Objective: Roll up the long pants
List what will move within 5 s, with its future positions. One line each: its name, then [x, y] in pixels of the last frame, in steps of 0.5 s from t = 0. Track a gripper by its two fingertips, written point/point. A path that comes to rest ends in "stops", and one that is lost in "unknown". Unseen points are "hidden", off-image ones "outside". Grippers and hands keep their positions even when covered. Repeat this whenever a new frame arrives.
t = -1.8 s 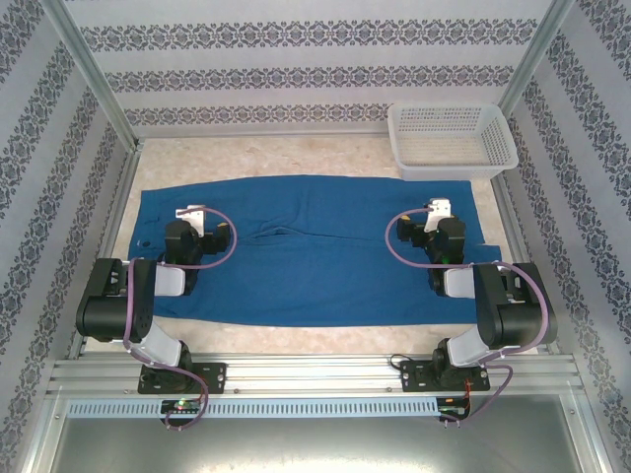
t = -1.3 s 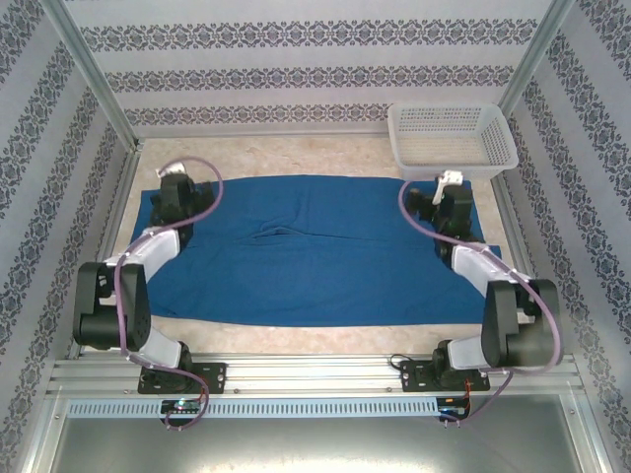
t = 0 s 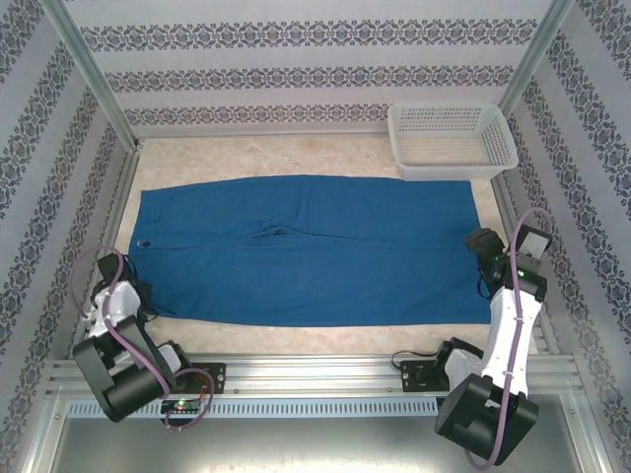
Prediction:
blue long pants: [309, 252] [309, 253] [310, 253] [310, 253] [311, 250] [311, 250] [309, 226] [314, 217] [316, 210] stops
robot's left gripper: [136, 337]/[139, 301] [130, 300]/[131, 300] [131, 294]/[131, 294] [133, 287]/[133, 287] [131, 281]/[131, 280] [131, 278]/[131, 277] [126, 261]/[126, 260] [125, 219]/[125, 219] [135, 197]/[135, 197] [134, 197]/[139, 174] [142, 196]/[142, 195]
robot's right gripper: [474, 240]/[489, 269] [480, 267]/[490, 297] [469, 294]/[472, 328] [476, 308]/[479, 336] [467, 319]/[468, 340] [470, 327]/[470, 327] [492, 268]/[492, 269] [494, 217]/[494, 218] [485, 181]/[486, 181] [483, 171]/[496, 187] [476, 170]/[477, 170]

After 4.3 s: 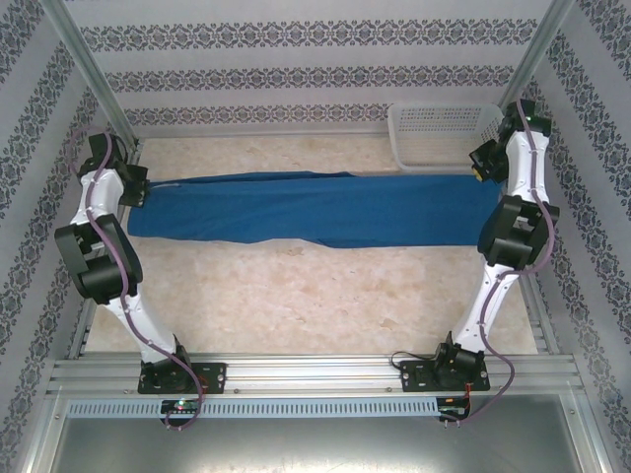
blue long pants: [317, 209] [315, 210] [315, 210] [315, 213] [315, 225] [314, 237] stops
robot's left gripper: [143, 190]/[143, 190] [129, 190]/[133, 176] [167, 214]/[167, 214] [158, 224]/[158, 224] [155, 240]/[155, 240] [137, 255]/[152, 227] [144, 254]/[159, 222] stops
robot's right gripper: [481, 176]/[481, 177] [493, 167]/[501, 174] [447, 202]/[448, 203] [439, 213]/[439, 213] [441, 239]/[442, 239] [451, 210]/[485, 222] [468, 219]/[497, 233] [463, 227]/[491, 239] [473, 223]/[502, 234] [470, 226]/[493, 235] [474, 227]/[474, 227]

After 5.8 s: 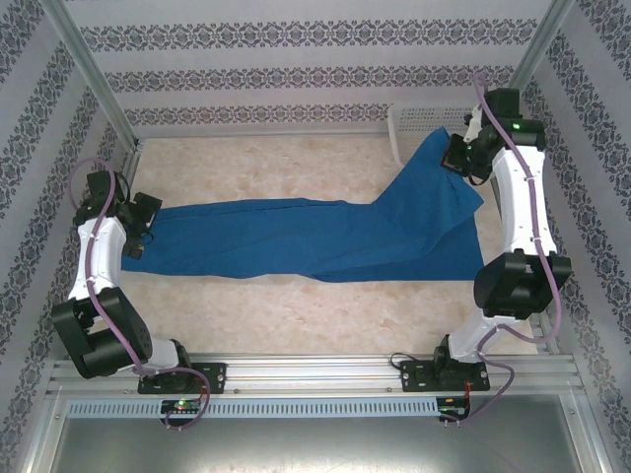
blue long pants: [325, 231] [322, 236] [314, 241] [315, 241] [317, 240] [318, 241] [319, 242] [319, 242] [317, 233] [301, 228] [273, 227]
robot's right gripper: [447, 166]/[447, 167] [476, 197]/[476, 197] [478, 238]/[479, 238] [488, 226]/[489, 226] [482, 224]/[515, 232] [467, 247]/[501, 256] [463, 254]/[480, 260] [470, 257]/[470, 257] [475, 211]/[476, 211] [417, 182]/[418, 182] [320, 182]/[321, 182]

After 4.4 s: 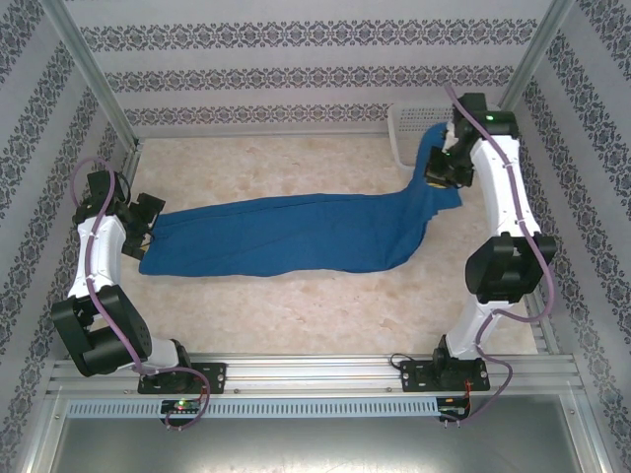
blue long pants: [307, 229] [277, 226] [260, 230] [251, 232] [246, 235] [241, 236] stops
robot's left gripper: [145, 245]/[160, 211] [147, 243]/[161, 209] [144, 233]/[157, 198] [144, 233]/[158, 198] [145, 233]/[159, 198] [144, 234]/[157, 199] [146, 233]/[159, 198] [155, 210]/[157, 202] [224, 207]/[244, 183] [260, 184]/[260, 184] [260, 219]/[260, 219]
robot's right gripper: [433, 184]/[433, 184] [338, 179]/[339, 179] [266, 194]/[267, 194] [241, 194]/[242, 194] [219, 204]/[219, 205] [206, 210]/[206, 210] [212, 198]/[214, 199] [244, 224]/[254, 225] [312, 205]/[312, 205] [290, 225]/[291, 225] [302, 234]/[303, 234]

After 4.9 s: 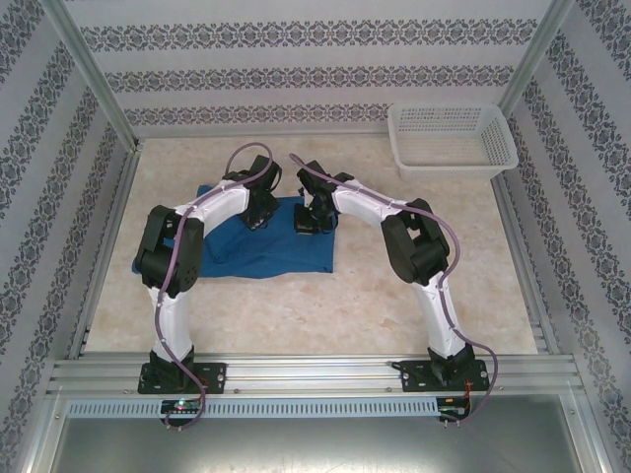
blue long pants: [238, 236] [244, 238] [246, 237] [247, 238] [248, 238] [273, 229] [285, 237] [285, 237] [285, 237] [290, 232] [293, 232]
robot's left gripper: [263, 217]/[263, 217] [233, 237]/[233, 237] [154, 239]/[155, 239] [219, 247]/[219, 247] [206, 243]/[206, 243] [217, 231]/[217, 231] [241, 190]/[241, 190] [219, 194]/[220, 194] [224, 209]/[224, 209] [243, 216]/[243, 216] [263, 183]/[263, 182]
robot's right gripper: [301, 232]/[302, 232] [309, 235]/[310, 235] [314, 235]/[315, 235] [320, 224]/[321, 224] [319, 223]/[319, 223] [318, 254]/[318, 254] [286, 281]/[291, 280] [319, 147]/[320, 147] [301, 177]/[302, 177] [316, 169]/[317, 169] [309, 175]/[331, 176]

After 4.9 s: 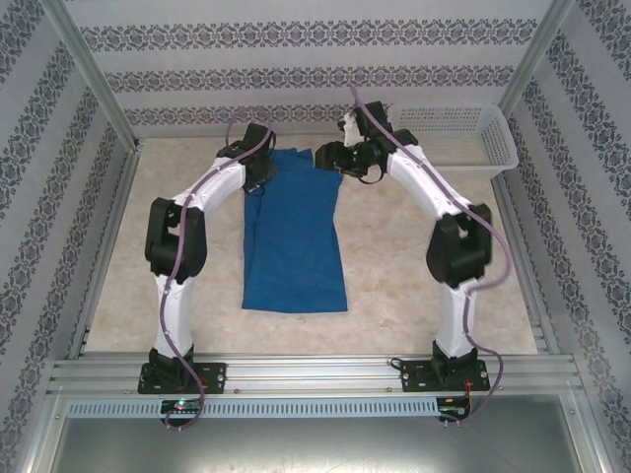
blue long pants: [293, 232] [293, 232] [293, 232] [293, 232] [292, 230] [287, 225] [287, 224] [288, 221] [287, 219] [285, 220] [282, 223]
robot's left gripper: [261, 179]/[261, 179] [209, 205]/[239, 184] [198, 284]/[219, 255] [200, 292]/[221, 261] [203, 290]/[225, 259] [210, 284]/[232, 254] [219, 279]/[239, 248] [237, 291]/[248, 256] [239, 284]/[246, 254] [240, 265]/[241, 261] [229, 270]/[230, 266]
robot's right gripper: [317, 165]/[335, 170] [313, 279]/[335, 256] [309, 313]/[323, 278] [292, 314]/[302, 284] [296, 302]/[296, 301] [280, 284]/[281, 284] [282, 290]/[283, 289] [287, 278]/[288, 278] [283, 271]/[283, 270] [282, 273]/[284, 271] [295, 300]/[311, 276]

